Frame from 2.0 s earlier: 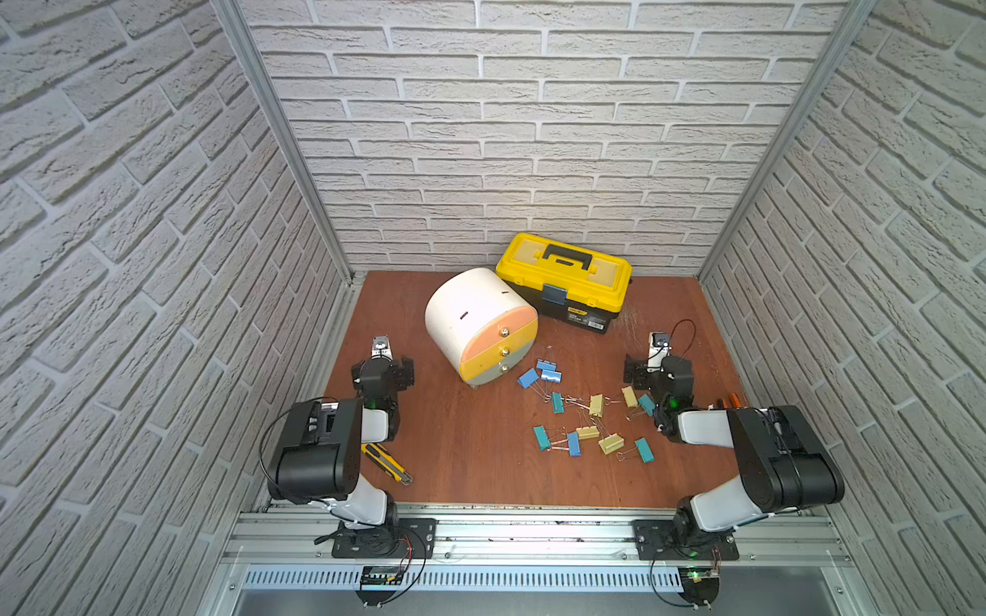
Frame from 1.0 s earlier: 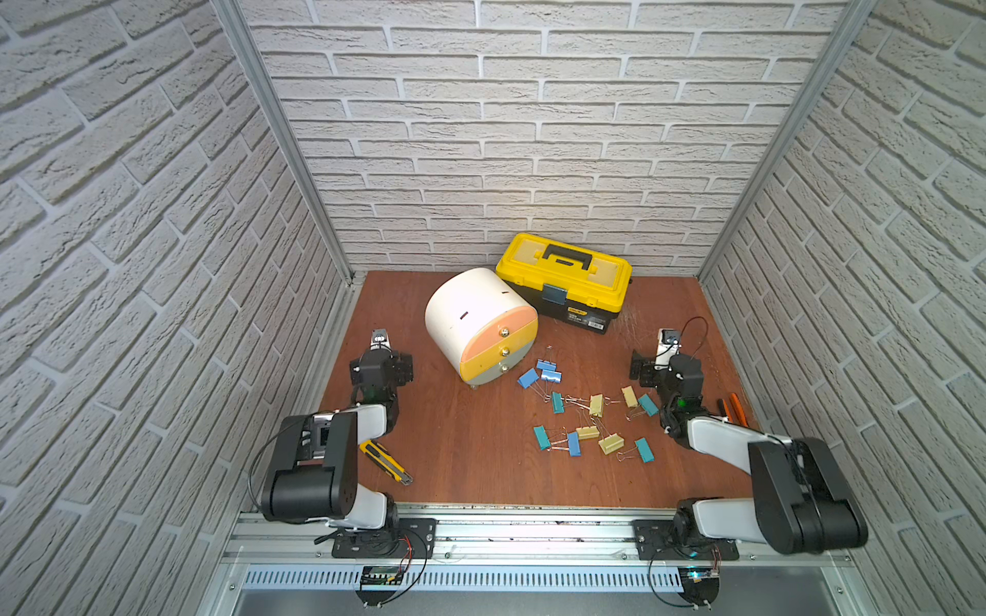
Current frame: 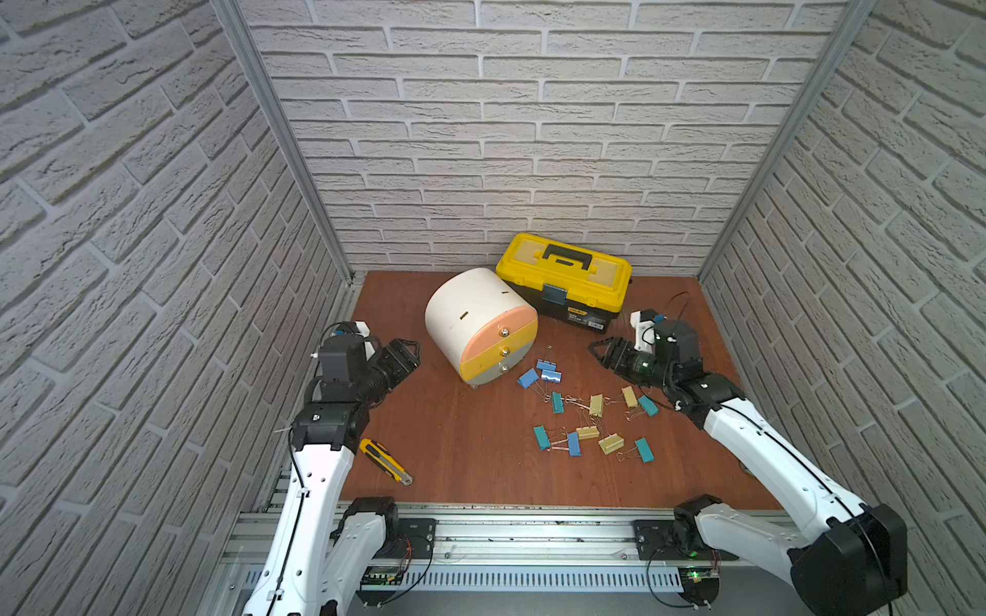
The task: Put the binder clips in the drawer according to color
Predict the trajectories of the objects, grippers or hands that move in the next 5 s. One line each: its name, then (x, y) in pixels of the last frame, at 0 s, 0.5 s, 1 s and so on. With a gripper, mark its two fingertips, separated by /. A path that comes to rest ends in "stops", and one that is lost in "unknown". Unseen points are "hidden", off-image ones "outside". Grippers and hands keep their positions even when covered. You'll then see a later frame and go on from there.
robot's left gripper: (398, 363)/(418, 344) (423, 384)/(439, 366) stops
robot's right gripper: (590, 346)/(606, 357) (522, 327)/(535, 332) (501, 337)/(512, 341) (498, 327)/(507, 331) (497, 328)/(505, 331) (495, 329)/(503, 332) (494, 329)/(500, 331) (500, 335)/(506, 337) (513, 352)/(518, 353) (521, 361)/(527, 363) (518, 358)/(524, 359)

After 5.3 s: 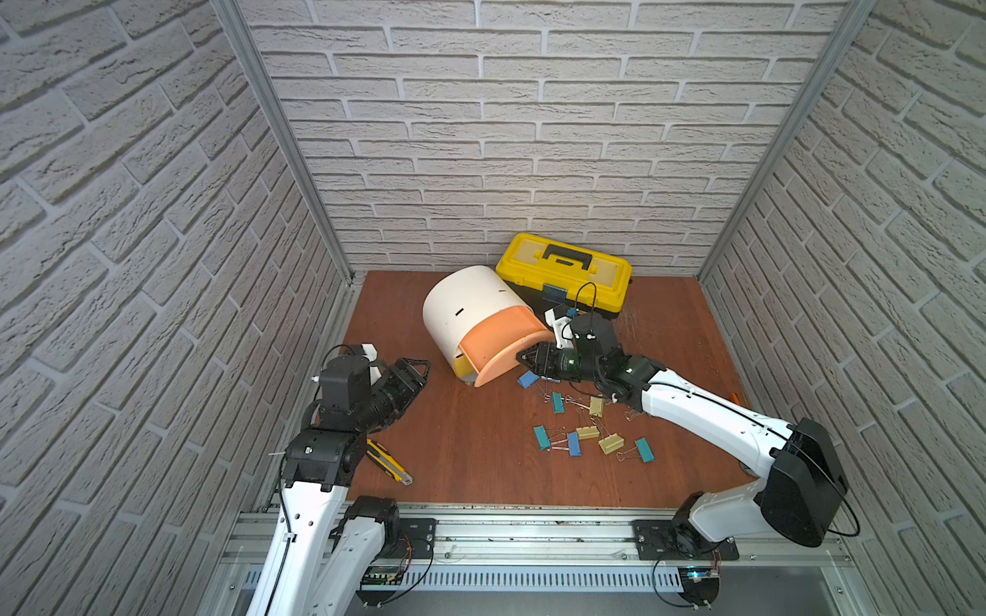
robot's left gripper: (416, 384)/(431, 364) (417, 384)/(432, 363) (409, 392)/(427, 372) (422, 451)/(441, 430) (426, 456)/(445, 436) (425, 452)/(444, 432) (424, 451)/(443, 431) (424, 450)/(443, 429) (425, 434)/(445, 413) stops
robot's right gripper: (516, 357)/(524, 359) (521, 363)/(539, 366) (558, 369)/(580, 371) (592, 411)/(618, 415) (593, 410)/(616, 417) (588, 401)/(608, 407) (588, 405)/(606, 410) (590, 405)/(600, 408) (593, 404)/(598, 406) (584, 404)/(601, 409) (563, 407)/(581, 412)

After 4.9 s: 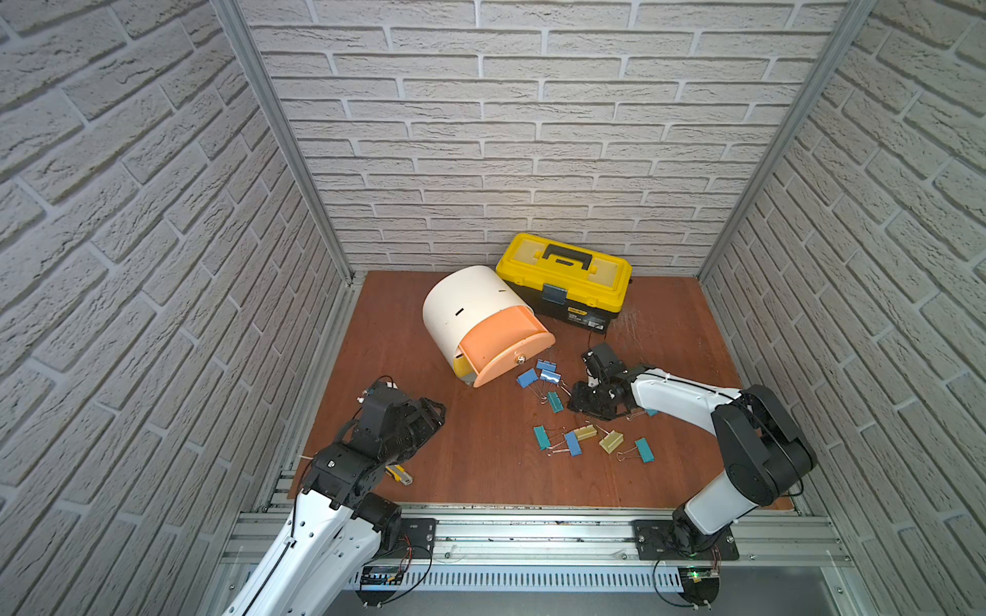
yellow binder clip: (578, 399) (576, 396) (579, 396) (579, 396) (579, 396) (582, 398) (593, 384) (589, 332) (563, 323) (532, 326) (502, 329)
robot's left gripper: (425, 428)/(444, 408) (424, 428)/(444, 408) (425, 427)/(445, 407) (425, 428)/(445, 407) (427, 427)/(447, 406) (427, 425)/(447, 404) (427, 400)/(449, 380) (440, 351)/(465, 335) (457, 337)/(481, 323) (433, 343)/(455, 326) (433, 350)/(455, 333)
robot's right gripper: (568, 407)/(586, 413) (564, 407)/(585, 411) (570, 405)/(596, 402) (570, 408)/(595, 401) (571, 405)/(593, 399) (575, 407)/(593, 402) (588, 398)/(607, 395) (590, 340)/(610, 337) (542, 308)/(561, 305) (497, 326)/(515, 320) (493, 338)/(511, 330)

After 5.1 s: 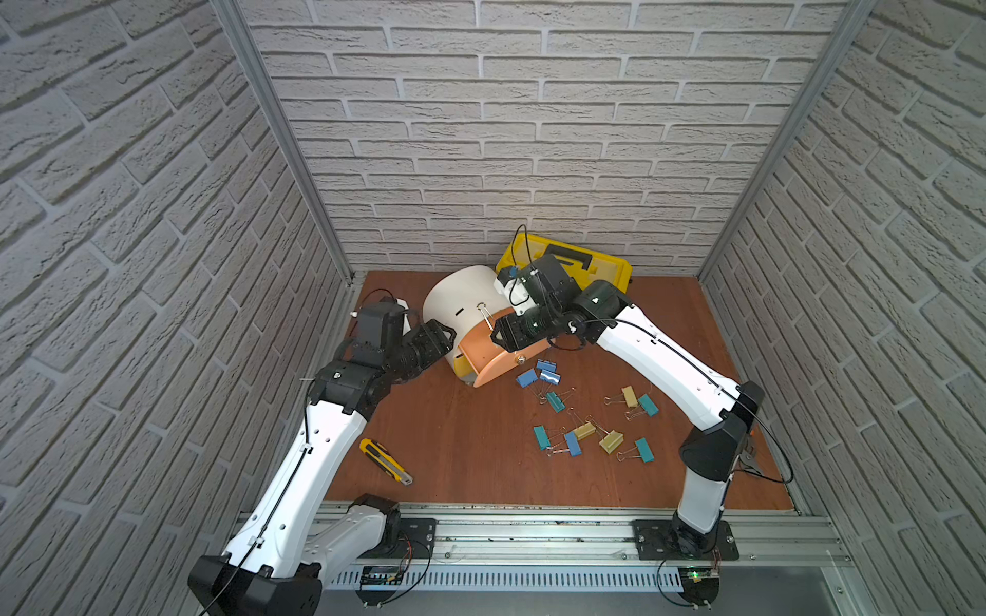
yellow binder clip: (610, 442) (610, 442) (610, 442) (610, 442) (610, 442) (610, 442) (609, 440) (606, 435) (606, 433) (602, 407) (589, 356)
robot's left gripper: (433, 350)/(455, 333) (433, 350)/(455, 333) (430, 364)/(452, 347) (427, 416)/(447, 397) (440, 457)/(460, 439) (442, 459)/(462, 441) (441, 457)/(461, 439) (441, 456)/(462, 438) (441, 455)/(462, 437) (438, 436)/(459, 418) (436, 389)/(460, 372)
robot's right gripper: (493, 338)/(512, 329) (493, 331)/(517, 320) (543, 330)/(569, 323) (582, 386)/(610, 384) (595, 430)/(625, 429) (591, 433)/(621, 431) (590, 440)/(619, 439) (598, 444)/(626, 444) (600, 446)/(621, 445) (599, 423)/(620, 422) (589, 368)/(611, 366)

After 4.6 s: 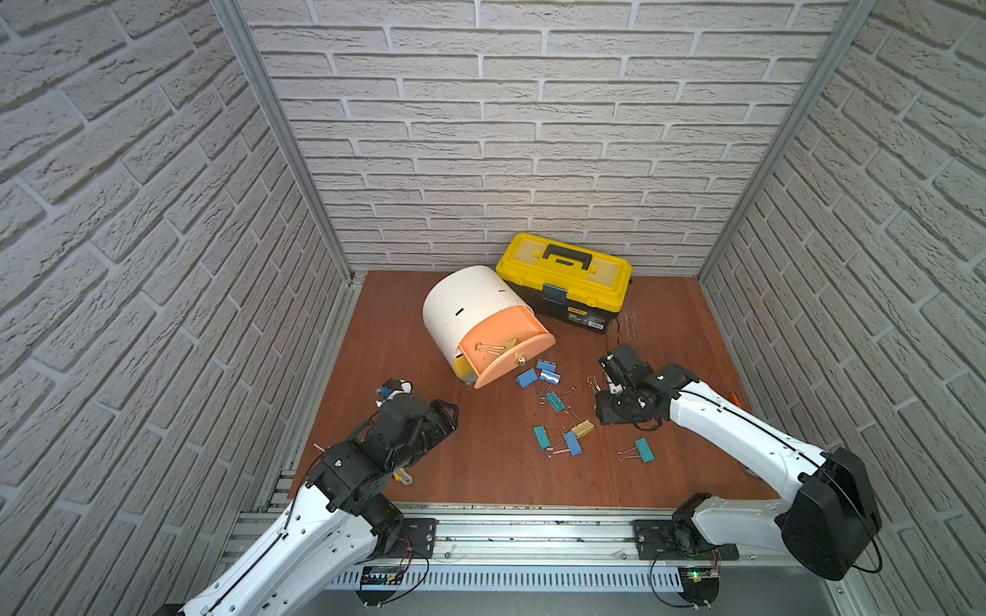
yellow binder clip: (601, 400) (585, 345) (556, 305) (527, 303) (519, 311) (516, 325) (517, 333) stops
robot's left gripper: (435, 428)/(457, 409) (440, 381)/(465, 365) (459, 359)/(484, 346) (469, 340)/(493, 326) (467, 339)/(491, 325) (467, 339)/(490, 324) (466, 338)/(490, 324) (464, 340)/(488, 326) (444, 354)/(468, 339) (424, 394)/(447, 377) (422, 402)/(445, 384)
robot's right gripper: (598, 414)/(619, 413) (585, 357)/(606, 355) (555, 317)/(575, 316) (526, 314)/(545, 312) (517, 322)/(536, 319) (516, 323)/(535, 320) (515, 323)/(538, 319) (539, 333)/(564, 328) (574, 379)/(599, 378) (578, 419)/(595, 418) (570, 420)/(585, 419)

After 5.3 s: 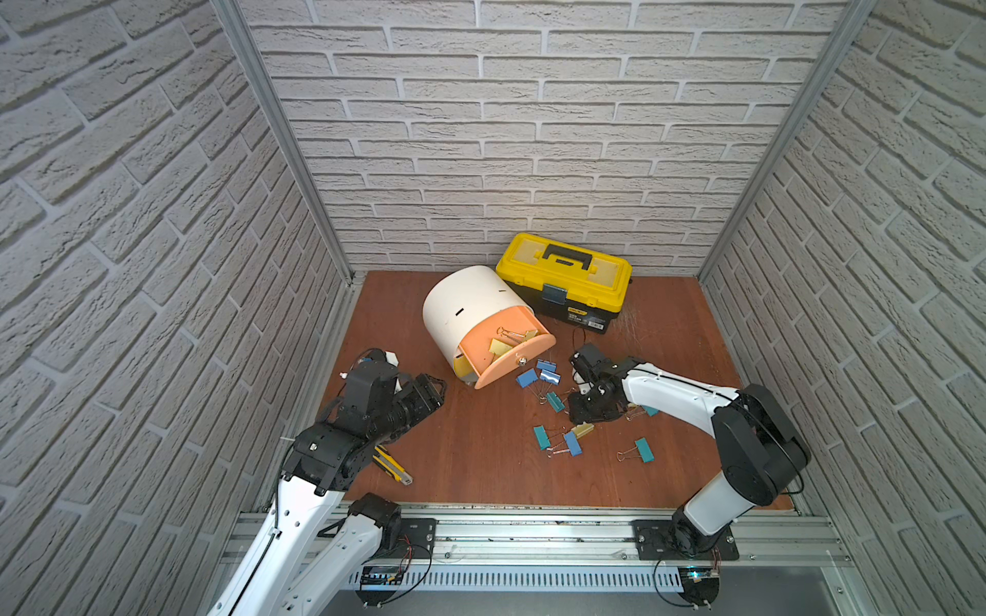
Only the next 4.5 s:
yellow binder clip: (581, 428) (582, 427) (581, 427) (577, 423) (577, 419) (582, 407) (586, 360) (569, 317) (530, 305) (516, 315)
robot's left gripper: (422, 402)/(446, 384) (423, 402)/(447, 384) (423, 402)/(446, 383) (423, 402)/(446, 383) (422, 402)/(446, 383) (426, 391)/(450, 372) (440, 356)/(464, 339) (454, 338)/(478, 322) stops
robot's right gripper: (571, 419)/(589, 417) (582, 434)/(605, 430) (579, 447)/(604, 440) (573, 439)/(598, 432) (573, 434)/(593, 429) (581, 424)/(600, 420) (582, 370)/(602, 367) (568, 323)/(587, 319) (521, 314)/(540, 309) (510, 329)/(529, 321)

